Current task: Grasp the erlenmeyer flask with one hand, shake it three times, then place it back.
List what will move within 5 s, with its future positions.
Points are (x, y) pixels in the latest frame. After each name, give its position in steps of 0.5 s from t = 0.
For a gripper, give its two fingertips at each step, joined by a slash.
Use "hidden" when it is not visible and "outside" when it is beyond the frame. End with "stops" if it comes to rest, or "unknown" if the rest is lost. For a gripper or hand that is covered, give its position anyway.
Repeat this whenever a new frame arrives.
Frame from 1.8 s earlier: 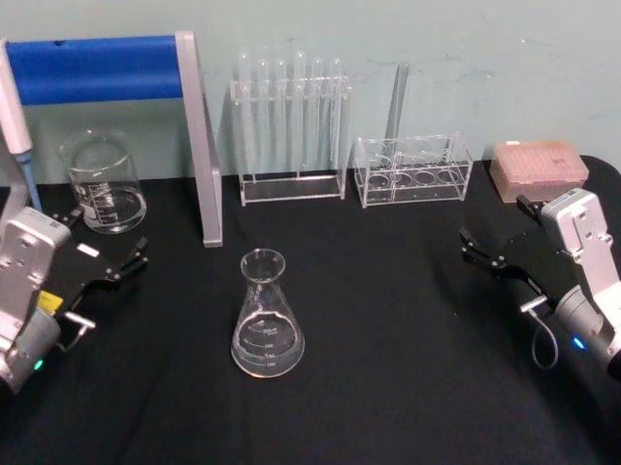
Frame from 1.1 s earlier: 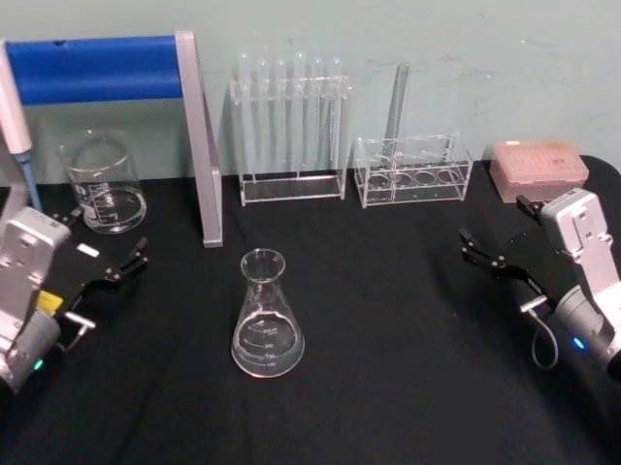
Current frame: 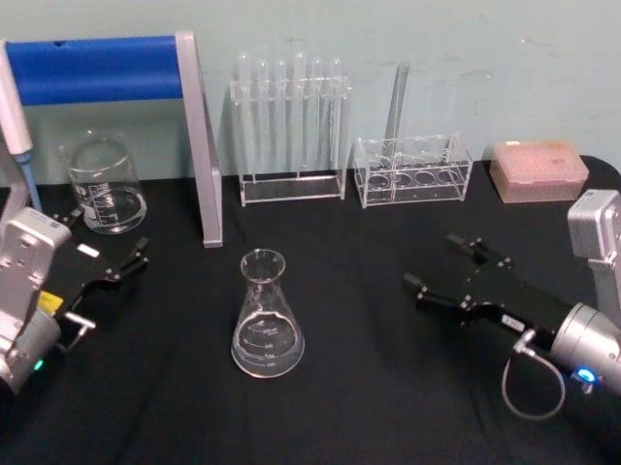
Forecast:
glass erlenmeyer flask: (267, 319) (267, 319) (267, 319) (267, 319) (267, 319) (267, 319) (267, 319) (267, 319) (275, 300) (287, 276) (304, 244)
robot's right gripper: (408, 279)/(449, 242) (349, 327)/(380, 277) (301, 341)/(327, 285) (268, 330)/(295, 275) (244, 314)/(273, 262) (234, 301)/(265, 250) (234, 300)/(264, 251) (240, 288)/(257, 261) (242, 286)/(256, 263) (267, 234)/(285, 214) (288, 198)/(308, 178)

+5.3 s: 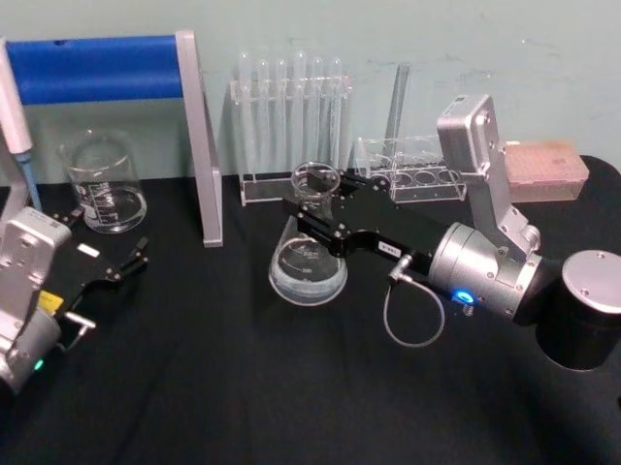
glass erlenmeyer flask: (310, 239) (294, 262) (259, 337) (252, 356) (283, 269) (331, 211) (331, 216) (291, 265) (265, 323) (277, 313) (313, 255)
robot's right gripper: (290, 197)/(310, 177) (274, 219)/(293, 198) (229, 304)/(241, 271) (224, 337)/(232, 300) (256, 226)/(275, 203) (333, 154)/(358, 145) (325, 160)/(350, 149) (257, 233)/(276, 209) (231, 309)/(242, 274) (230, 303)/(243, 270) (286, 207)/(308, 190)

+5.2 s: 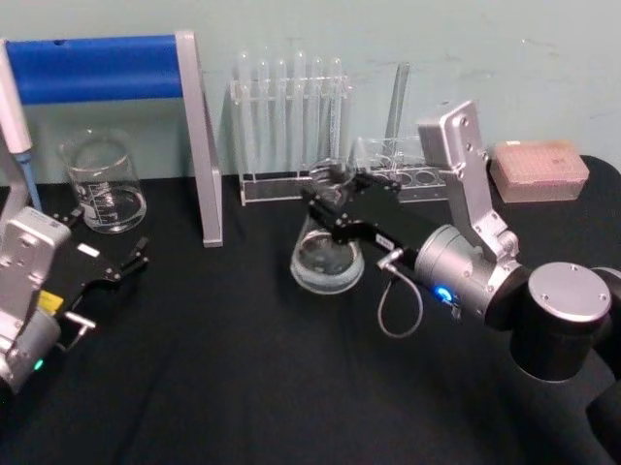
glass erlenmeyer flask: (328, 232) (321, 239) (314, 246) (290, 289) (268, 327) (274, 311) (287, 284) (325, 239) (348, 218) (321, 237) (293, 265)
robot's right gripper: (312, 185)/(335, 171) (336, 170)/(361, 159) (304, 193)/(327, 178) (257, 253)/(273, 228) (239, 304)/(250, 272) (236, 319)/(245, 285) (261, 242)/(279, 220) (315, 185)/(339, 172) (336, 170)/(361, 160) (302, 190)/(325, 175) (269, 230)/(287, 208)

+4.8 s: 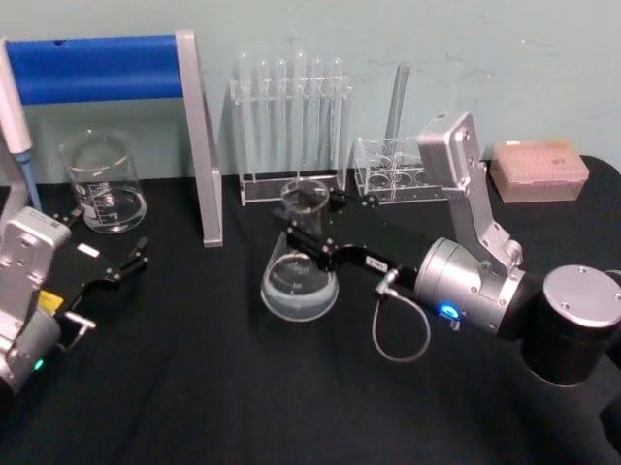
glass erlenmeyer flask: (301, 256) (282, 280) (282, 291) (282, 305) (284, 319) (285, 326) stops
robot's right gripper: (280, 213)/(301, 194) (260, 241)/(278, 217) (261, 252)/(277, 228) (261, 271)/(277, 249) (262, 284)/(278, 262) (262, 290)/(278, 268) (264, 291)/(280, 269) (260, 296)/(283, 265) (255, 306)/(290, 257) (292, 316)/(323, 266) (352, 275)/(391, 233)

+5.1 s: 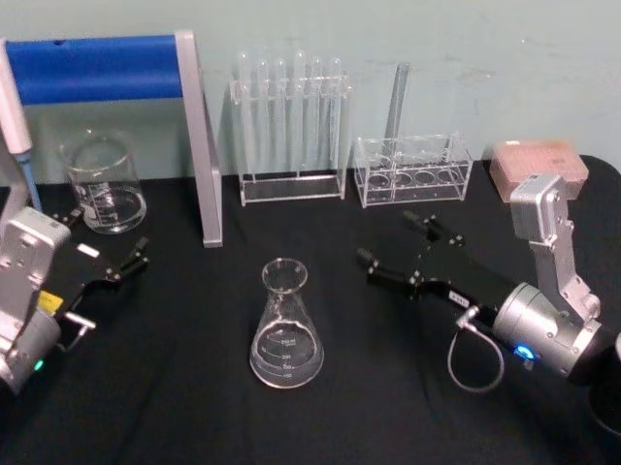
robot's right gripper: (362, 253)/(406, 216) (377, 222)/(432, 203) (374, 232)/(428, 213) stops

